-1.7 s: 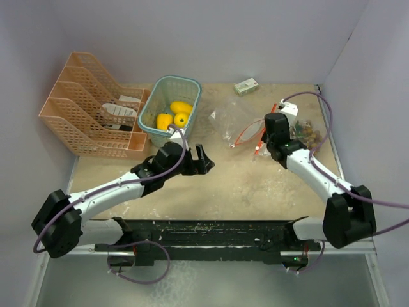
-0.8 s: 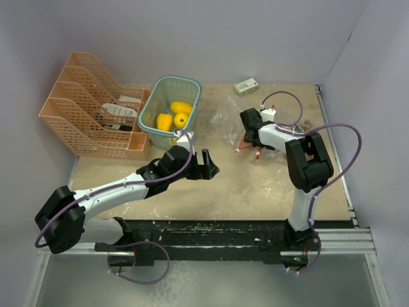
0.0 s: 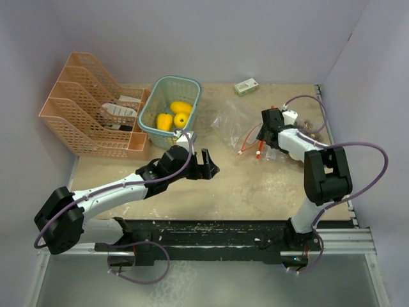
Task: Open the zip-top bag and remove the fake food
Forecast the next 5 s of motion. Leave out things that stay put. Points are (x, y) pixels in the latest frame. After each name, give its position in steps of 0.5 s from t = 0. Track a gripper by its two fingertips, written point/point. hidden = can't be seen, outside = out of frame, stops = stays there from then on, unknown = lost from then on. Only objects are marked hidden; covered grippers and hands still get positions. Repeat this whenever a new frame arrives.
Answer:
clear zip-top bag of fake food: (289, 136) (288, 136) (288, 137) (288, 138) (285, 140) (275, 143) (262, 147) stops
bunch of fake brown grapes: (307, 131) (306, 131) (305, 131) (303, 131) (300, 134) (286, 138) (268, 142) stops
robot's left gripper: (200, 168)/(218, 169) (201, 168)/(219, 169) (205, 169)/(222, 170) (205, 169)/(222, 170) (206, 171)/(223, 171) (218, 170)/(232, 173) (223, 164)/(237, 167) (233, 166)/(242, 168) (247, 164)/(247, 164) (241, 165)/(248, 166) (239, 162)/(249, 164)
robot's right gripper: (266, 139)/(285, 148) (270, 149)/(270, 149) (262, 143)/(279, 151) (258, 142)/(273, 147) (266, 147)/(266, 147) (247, 137)/(247, 137) (243, 144)/(243, 144) (242, 144)/(242, 144) (243, 144)/(243, 144) stops

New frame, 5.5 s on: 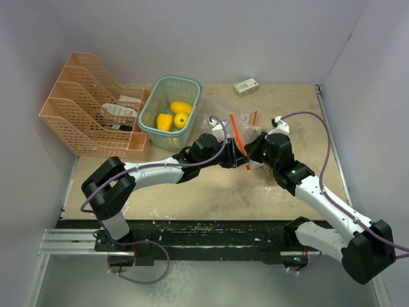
clear zip-top bag of fake food: (259, 148) (259, 148) (258, 150) (258, 150) (257, 150) (257, 149) (257, 150) (256, 150) (253, 156) (252, 164) (250, 166)
bunch of fake brown grapes: (267, 141) (267, 141) (266, 142) (266, 142) (267, 143) (267, 147) (265, 149) (265, 152) (262, 156) (262, 162) (261, 164)
robot's left gripper: (245, 159)/(249, 160) (246, 162)/(249, 162) (244, 167)/(248, 167) (247, 167)/(247, 167) (245, 165)/(245, 165) (244, 166)/(244, 166) (245, 166)/(245, 166) (241, 159)/(241, 159) (227, 143)/(227, 143) (220, 136)/(220, 136) (219, 136)/(219, 136)
robot's right gripper: (246, 146)/(246, 146) (246, 148)/(246, 148) (247, 147)/(247, 147) (246, 147)/(248, 148) (244, 167)/(252, 169) (239, 171)/(240, 171) (242, 173)/(242, 173) (243, 174)/(243, 174) (247, 178)/(247, 178) (257, 180)/(257, 180) (265, 179)/(265, 179)

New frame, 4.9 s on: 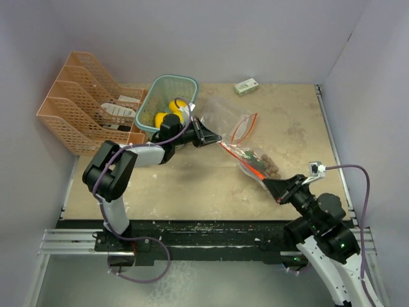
clear zip-top bag of fake food: (252, 166) (243, 165) (252, 174) (254, 176) (254, 177) (254, 176) (254, 176) (254, 176) (256, 175) stops
bunch of fake brown grapes: (263, 164) (253, 164) (262, 166) stops
robot's left gripper: (220, 137)/(220, 137) (215, 130)/(215, 130) (224, 140)/(224, 140) (227, 143)/(227, 143) (225, 145)/(225, 145) (225, 142)/(225, 142) (224, 142)/(224, 142) (224, 142)/(224, 142) (223, 141)/(224, 141) (220, 142)/(229, 142) (221, 176)/(228, 176)
robot's right gripper: (264, 179)/(264, 179) (263, 178)/(265, 178) (243, 168)/(255, 169) (239, 164)/(252, 163) (227, 171)/(243, 169) (232, 172)/(246, 171) (226, 176)/(242, 173) (229, 177)/(245, 175) (242, 177)/(243, 177) (237, 175)/(237, 175) (232, 172)/(232, 172)

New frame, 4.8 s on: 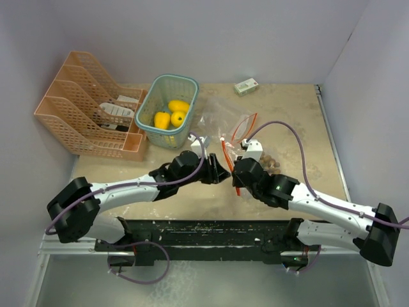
clear zip-top bag of fake food: (253, 173) (253, 173) (252, 173) (253, 173) (255, 174) (255, 175) (254, 174) (254, 174) (254, 177) (254, 182) (254, 183)
bunch of fake brown grapes: (264, 164) (264, 165) (263, 166) (264, 165) (264, 165) (264, 166) (264, 166) (264, 166) (265, 168) (266, 171) (265, 176)
robot's left gripper: (223, 172)/(229, 173) (225, 171)/(231, 171) (228, 168)/(235, 168) (232, 170)/(232, 170) (228, 174)/(228, 174) (225, 172)/(228, 173) (228, 167)/(230, 168) (237, 171)/(239, 171) (243, 170)/(250, 171) (250, 171)/(256, 171) (258, 173)/(258, 173)
robot's right gripper: (233, 172)/(233, 172) (234, 173)/(234, 173) (235, 173)/(235, 173) (239, 173)/(239, 173) (255, 169)/(255, 169) (251, 171)/(251, 171) (248, 171)/(248, 171) (247, 170)/(247, 170) (243, 171)/(243, 171) (238, 171)/(238, 171) (245, 174)/(245, 174)

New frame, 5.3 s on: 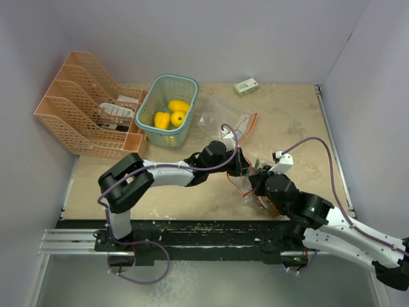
clear zip-top bag of fake food: (254, 184) (247, 185) (235, 184) (231, 180) (226, 174) (225, 172) (231, 162) (226, 161) (217, 164) (219, 158) (218, 155)
bunch of fake brown grapes: (265, 179) (248, 182) (235, 180) (231, 175) (230, 164) (231, 158) (239, 151) (230, 152) (219, 152) (221, 145) (219, 138)
robot's left gripper: (255, 170)/(255, 170) (237, 177)/(237, 177) (223, 173)/(223, 173) (224, 167)/(224, 167) (234, 152)/(234, 152) (239, 151)/(239, 151) (238, 144)/(238, 144) (230, 138)/(230, 138) (223, 137)/(223, 137) (219, 133)/(219, 133) (221, 129)/(221, 129)
robot's right gripper: (250, 176)/(250, 176) (252, 178)/(252, 178) (249, 170)/(249, 170) (246, 167)/(246, 167) (243, 171)/(243, 171) (229, 169)/(229, 169) (224, 173)/(234, 172) (240, 171)/(256, 171) (230, 169)/(250, 166) (217, 173)/(235, 164) (220, 177)/(228, 174)

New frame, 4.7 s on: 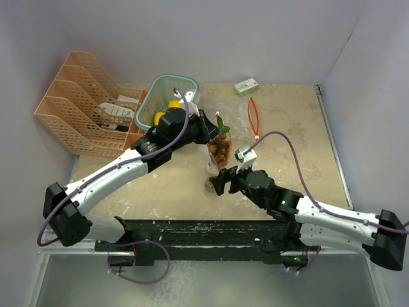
bunch of fake brown grapes: (219, 141) (219, 136) (214, 134) (207, 129) (180, 125) (161, 123) (170, 113) (182, 113) (180, 114) (180, 115) (174, 114)
robot's left gripper: (221, 129)/(221, 129) (221, 126)/(221, 126) (217, 121)/(217, 121) (209, 109)/(209, 109) (172, 100)/(172, 100) (170, 106)/(170, 106) (168, 91)/(168, 91) (165, 97)/(174, 94) (157, 99)/(170, 94) (171, 100)/(184, 96) (168, 109)/(179, 103)
robot's right gripper: (211, 177)/(228, 169) (226, 175)/(226, 175) (227, 179)/(227, 179) (225, 183)/(225, 183) (226, 183)/(226, 183) (226, 183)/(226, 183) (226, 183)/(226, 183) (227, 183)/(227, 183) stops

